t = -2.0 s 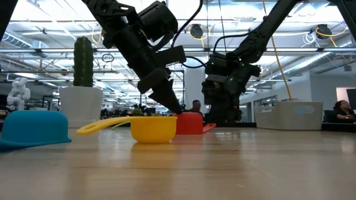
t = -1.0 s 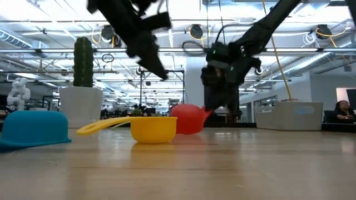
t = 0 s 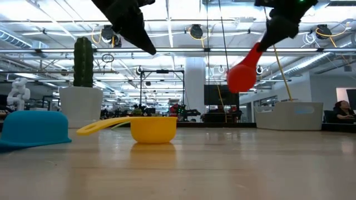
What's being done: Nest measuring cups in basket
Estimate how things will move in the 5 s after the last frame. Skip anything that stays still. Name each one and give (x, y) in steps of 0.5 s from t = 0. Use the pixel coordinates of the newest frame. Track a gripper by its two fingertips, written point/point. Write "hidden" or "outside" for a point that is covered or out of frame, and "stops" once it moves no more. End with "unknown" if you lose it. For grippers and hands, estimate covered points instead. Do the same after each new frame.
red measuring cup: (244, 72) (256, 65) (279, 82) (284, 93) (285, 97) (285, 100) (285, 102) (285, 102) (285, 102) hidden hidden
robot's right gripper: (259, 49)/(259, 49) (267, 44)/(267, 44) (286, 62)/(286, 62) (289, 74)/(289, 74) (289, 80)/(289, 80) (287, 86)/(287, 83) (289, 91)/(288, 85) (289, 88)/(288, 80) (291, 84)/(291, 75) (291, 76)/(293, 67) (277, 76)/(280, 69)

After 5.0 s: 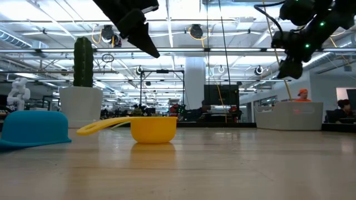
robot's left gripper: (158, 57)/(159, 57) (161, 54)/(162, 55) (159, 56)/(160, 56) (159, 56)/(160, 56) (159, 56)/(160, 56) (160, 56)/(160, 56) (160, 56)/(160, 56) (160, 56)/(160, 56) (160, 56)/(160, 56) (160, 56)/(160, 56) (164, 51)/(165, 51)
robot's right gripper: (277, 76)/(280, 69) (257, 82)/(263, 81) (270, 98)/(270, 98) (277, 105)/(278, 105) (293, 111)/(293, 111) (297, 110)/(297, 110) (299, 107)/(299, 107) (295, 108)/(295, 108) (302, 110)/(302, 110) (303, 109)/(303, 109) (271, 90)/(271, 90)

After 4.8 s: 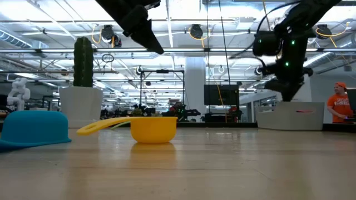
robot's left gripper: (162, 53)/(163, 53) (164, 51)/(165, 51) (153, 52)/(154, 50) (134, 24)/(132, 17) (74, 38)/(59, 25) (52, 40)/(21, 23) outside outside outside outside (6, 133)/outside
robot's right gripper: (285, 102)/(285, 101) (249, 74)/(249, 74) (230, 59)/(230, 59) (226, 46)/(226, 46) (227, 47)/(227, 47) (228, 46)/(228, 46) (228, 43)/(228, 43) (231, 49)/(231, 49) stops

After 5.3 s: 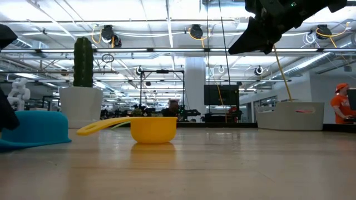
blue measuring cup: (32, 131) (41, 129) (58, 106) (117, 44) (169, 34) (170, 48) (173, 50) (174, 49) (177, 47) (184, 47) (197, 33)
robot's left gripper: (18, 131)/outside (7, 145)/outside (42, 87)/(42, 87) (114, 17)/(114, 17) (164, 7)/(164, 7) (167, 23)/(167, 23) (168, 22)/(167, 22) (167, 23)/(167, 23) (171, 19)/(171, 19) (174, 14)/(174, 13) (160, 10)/(160, 10)
robot's right gripper: (231, 51)/(231, 51) (231, 51)/(231, 51) (231, 51)/(231, 51) (221, 30)/(221, 30) (208, 16)/(209, 16) (198, 30)/(201, 31) (178, 23)/(181, 25) (175, 24)/(177, 26) (174, 29)/(176, 30) (177, 33)/(177, 33) (196, 18)/(196, 18)

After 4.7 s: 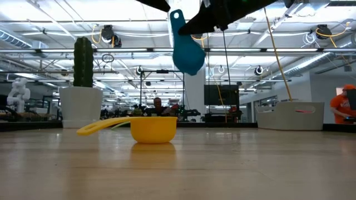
blue measuring cup: (187, 48) (204, 23) hidden hidden hidden hidden hidden hidden hidden hidden hidden
robot's left gripper: (169, 10)/(170, 11) (159, 15)/(160, 15) (181, 11)/(184, 6) (188, 8)/(189, 0) (189, 1)/outside outside (182, 0)/outside outside outside outside outside
robot's right gripper: (182, 33)/(182, 33) (202, 6)/(202, 6) outside outside outside outside outside outside outside outside outside

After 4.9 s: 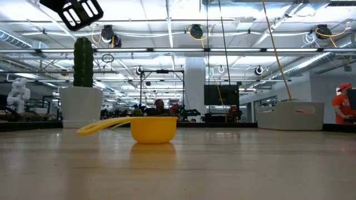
blue measuring cup: hidden hidden hidden hidden hidden (99, 1) (124, 9) (167, 23) (174, 31) (203, 53) (225, 69)
robot's left gripper: outside outside outside outside outside outside (104, 28)/outside (153, 23)/(147, 10) outside outside (145, 13)/(144, 4)
robot's right gripper: outside outside outside outside outside outside outside outside (197, 7)/(197, 7) (210, 37)/(211, 37) (243, 52)/(243, 52)

